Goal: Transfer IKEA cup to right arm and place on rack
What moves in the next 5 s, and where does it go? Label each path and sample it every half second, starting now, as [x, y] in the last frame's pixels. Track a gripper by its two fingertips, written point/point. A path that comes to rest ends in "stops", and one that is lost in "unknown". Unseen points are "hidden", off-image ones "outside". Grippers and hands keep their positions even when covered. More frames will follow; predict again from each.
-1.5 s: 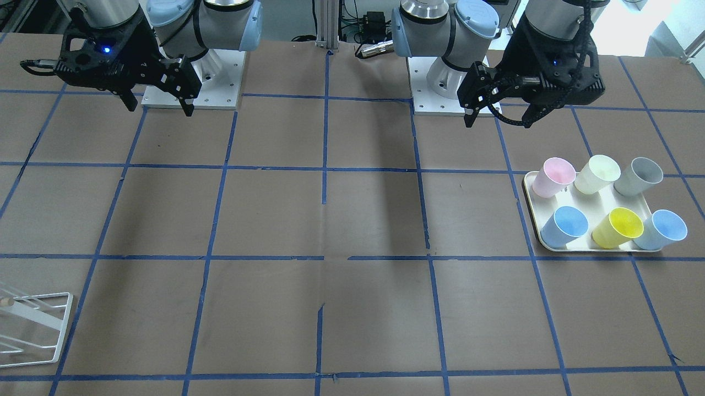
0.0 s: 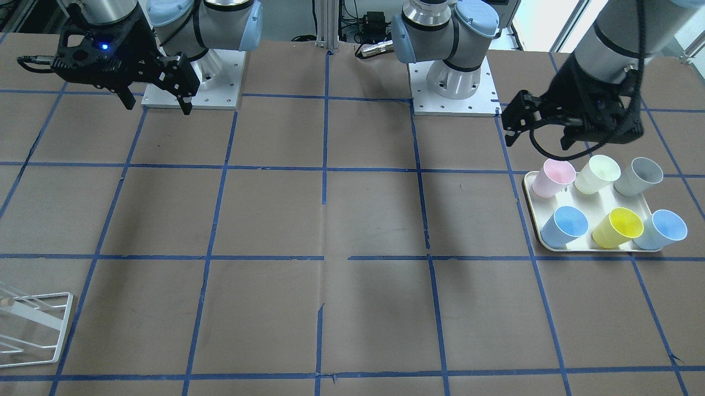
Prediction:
light blue cup: [565, 225] [565, 225] [565, 225] [564, 226] [563, 226] [562, 226] [564, 227] [568, 225] [564, 214] [507, 178] [442, 132]
robot's left gripper: [558, 145]/[508, 142] [616, 199]/[571, 187] [630, 229]/[590, 213] [621, 239]/[584, 221] [610, 242]/[574, 224] [603, 242]/[570, 226] [588, 237]/[577, 232] [584, 233]/[583, 232] [589, 224]/[588, 224] [544, 192]/[544, 191] [453, 140]/[453, 139]
robot's right gripper: [189, 112]/[138, 107] [187, 112]/[137, 108] [189, 111]/[140, 106] [193, 103]/[144, 100] [240, 91]/[197, 100] [294, 53]/[262, 83] [295, 49]/[280, 90] [290, 57]/[294, 100] [294, 55]/[300, 102] [296, 56]/[302, 102] [293, 63]/[302, 108]

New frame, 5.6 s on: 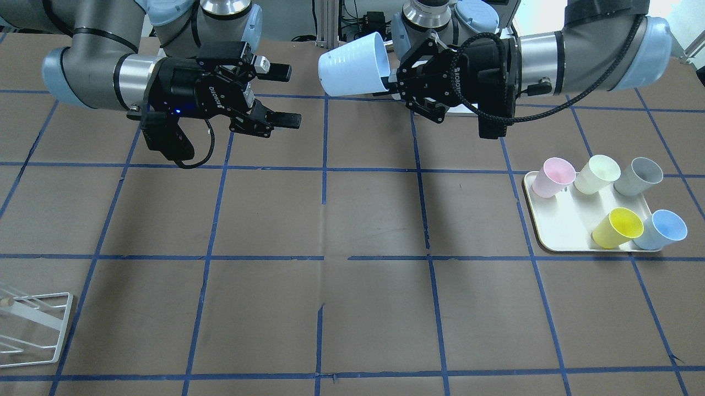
light blue cup: [354, 65] [341, 61] [329, 57] [317, 53] [316, 53] [316, 53] [316, 53] [282, 65] [241, 80] [200, 94] [162, 105]
robot's left gripper: [371, 86]/[371, 85] [342, 77]/[342, 76] [334, 78]/[334, 77] [332, 77]/[331, 75] [331, 76]/[331, 74] [331, 77]/[331, 75] [332, 83]/[330, 70] [354, 102]/[348, 47] [402, 136]/[381, 95] [465, 176]/[427, 155] [498, 177]/[449, 164]
robot's right gripper: [290, 76]/[299, 118] [288, 72]/[299, 113] [290, 60]/[302, 96] [293, 55]/[304, 87] [295, 45]/[306, 76] [301, 47]/[309, 72] [302, 49]/[309, 71] [287, 57]/[296, 79] [232, 80]/[242, 100] [199, 85]/[189, 102] [165, 99]/[143, 111]

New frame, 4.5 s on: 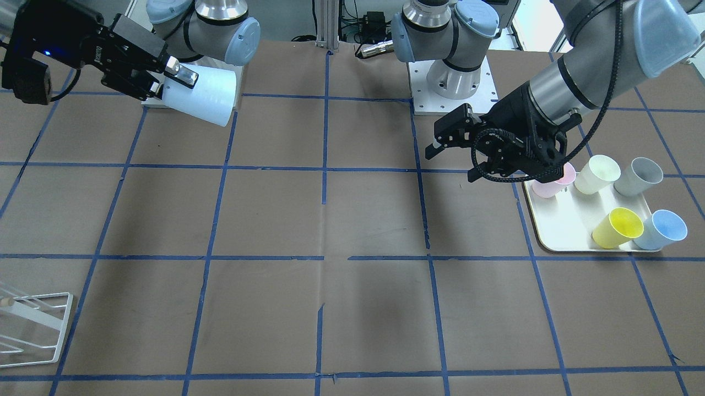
light blue cup: [202, 93] [164, 105] [126, 116] [86, 133] [43, 155] [22, 170] [15, 180] [10, 189] [6, 209] [1, 229] [0, 243]
robot's left gripper: [463, 176]/[426, 154] [497, 177]/[448, 164] [505, 171]/[452, 162] [507, 169]/[454, 163] [507, 166]/[452, 162] [514, 150]/[458, 142] [528, 140]/[470, 131] [529, 140]/[472, 135] [530, 137]/[474, 135] [534, 135]/[479, 133] [536, 135]/[480, 133]
robot's right gripper: [200, 84]/[191, 101] [167, 99]/[145, 111] [139, 110]/[110, 119] [102, 115]/[69, 123] [57, 140]/[20, 146] [34, 162]/outside [27, 167]/outside [19, 176]/outside outside outside outside

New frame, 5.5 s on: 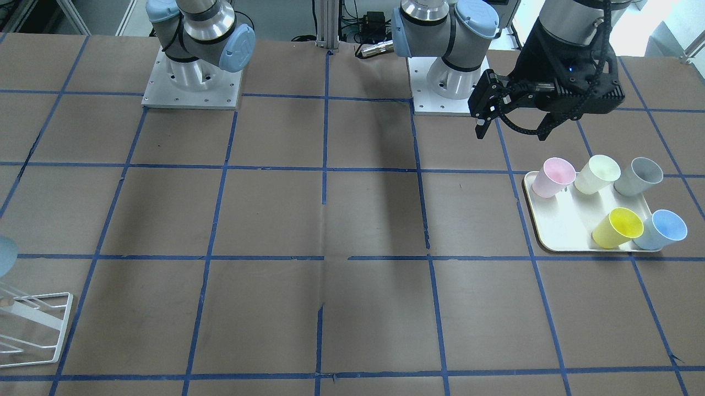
light blue cup: [0, 254] [0, 263] [5, 270] [12, 274] stops
robot's right gripper: outside outside [10, 259]/outside [20, 263]/outside [26, 262]/outside [22, 240]/outside [53, 152]/outside [150, 117]/[96, 119] [207, 106]/[154, 105] [196, 104]/[144, 102] [192, 100]/[141, 97]

